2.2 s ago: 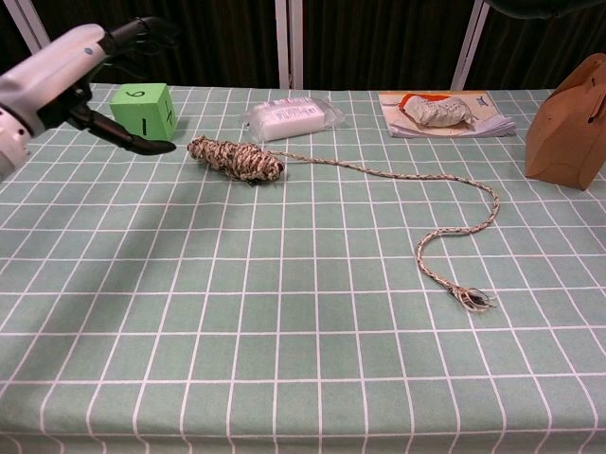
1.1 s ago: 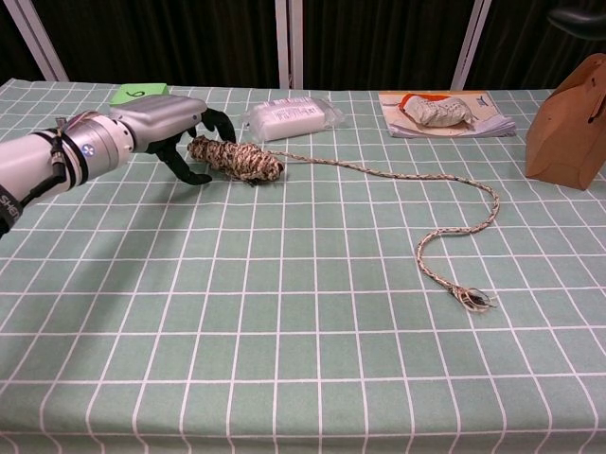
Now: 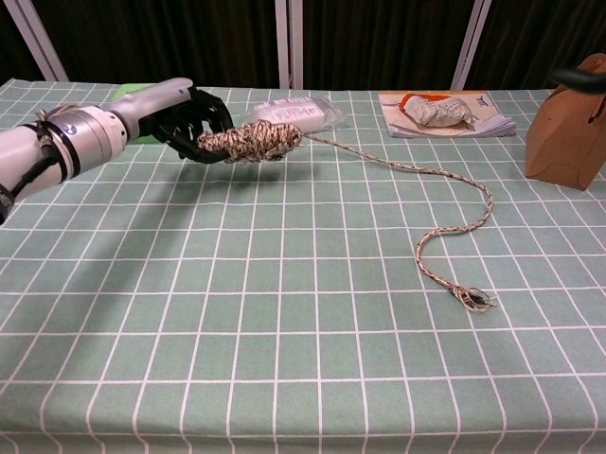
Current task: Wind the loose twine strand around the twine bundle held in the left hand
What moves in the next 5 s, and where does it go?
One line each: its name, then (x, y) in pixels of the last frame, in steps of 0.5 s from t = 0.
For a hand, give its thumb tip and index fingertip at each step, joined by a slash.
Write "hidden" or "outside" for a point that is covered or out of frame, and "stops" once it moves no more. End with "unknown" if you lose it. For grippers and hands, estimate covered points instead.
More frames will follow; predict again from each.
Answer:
twine bundle with loose strand: (258, 141) (258, 138) (261, 144) (261, 144) (260, 147) (260, 150) (256, 151) (253, 152) (252, 153) (250, 148) (259, 106)
left robot hand: (227, 154)/(228, 133) (227, 153)/(229, 129) (229, 159)/(231, 135) (228, 159)/(232, 134) (228, 162)/(231, 137) (228, 164)/(231, 139) (224, 164)/(227, 140) (221, 165)/(224, 142) (220, 166)/(224, 142) (218, 162)/(222, 139) (230, 128)/(229, 103)
right robot hand: (551, 75)/(519, 0) (519, 235)/(462, 173) (489, 286)/(414, 241) (469, 293)/(413, 264) (464, 293)/(435, 277) (461, 296)/(438, 281) (455, 298)/(431, 284) (449, 299)/(432, 288) (448, 299)/(444, 291) (447, 288)/(446, 279) (404, 220)/(406, 210)

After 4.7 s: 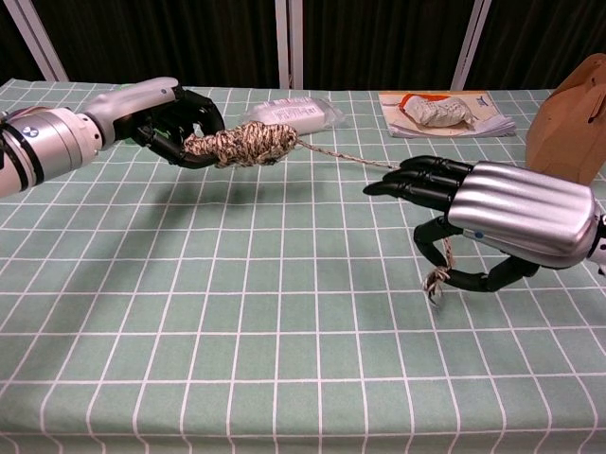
twine bundle with loose strand: (248, 144) (267, 81) (331, 106) (379, 156) (348, 123) (305, 45) (262, 8) (227, 4) (216, 12) (251, 52) (292, 92)
left robot hand: (217, 159)/(220, 135) (239, 107)/(235, 81) (305, 130)/(303, 100) (342, 177)/(341, 148) (308, 157)/(308, 123) (276, 78)/(267, 59) (244, 8)/(244, 19) (214, 5)/(210, 8) (201, 32)/(188, 13) (221, 77)/(210, 47) (250, 119)/(248, 82)
right robot hand: (444, 276)/(443, 268) (378, 183)/(381, 171) (246, 107)/(250, 87) outside outside outside (420, 21)/(424, 6) (471, 79)/(475, 64) (438, 98)/(442, 82) (297, 34)/(287, 27) outside

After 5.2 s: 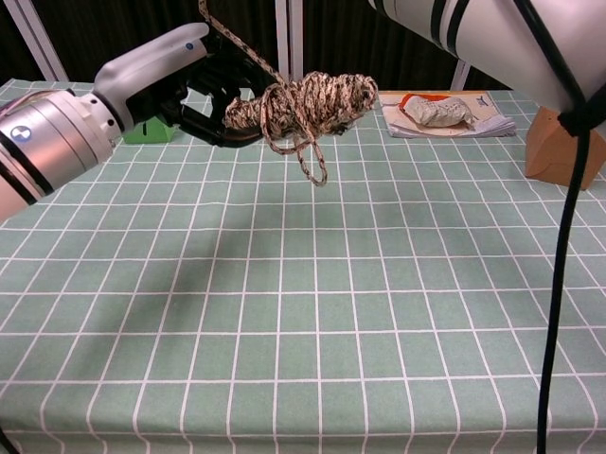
twine bundle with loose strand: (307, 106) (287, 72) (239, 17) (199, 2) (199, 2) (224, 10) (262, 51) (290, 92) (293, 91) (286, 79) (277, 63)
left robot hand: (261, 133)/(262, 95) (247, 101)/(251, 67) (210, 32)/(215, 16) (178, 0)/(187, 0) (175, 3)/(181, 0) (200, 23)/(192, 3) (231, 68)/(221, 36) (250, 108)/(242, 72) (242, 111)/(240, 74) (230, 99)/(232, 73) (220, 75)/(228, 77)
right robot hand: outside outside outside (441, 2)/(444, 0) (442, 20)/(446, 7) (364, 52)/(373, 36) (231, 36)/(238, 22) (191, 9)/(198, 0) (264, 22)/(274, 8) (314, 57)/(319, 36) (325, 82)/(332, 61)

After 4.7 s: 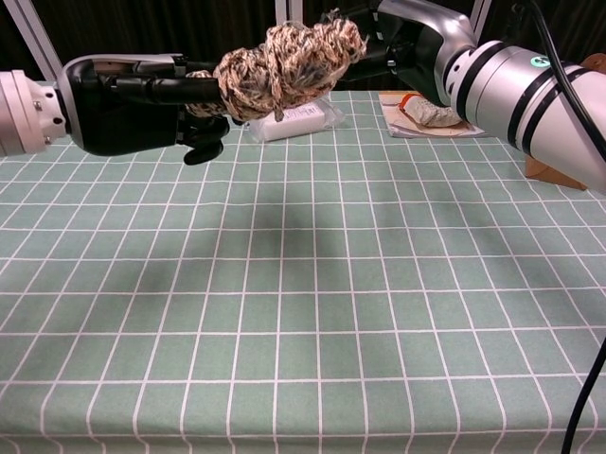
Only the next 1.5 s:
twine bundle with loose strand: (282, 72) (273, 58) (270, 53) (263, 26)
left robot hand: (224, 91)/(227, 72) (217, 65)/(229, 80) (215, 51)/(232, 79) (203, 20)/(223, 42)
right robot hand: (329, 73)/(329, 49) (323, 88)/(333, 69) (328, 109)/(334, 70) (362, 84)/(376, 40)

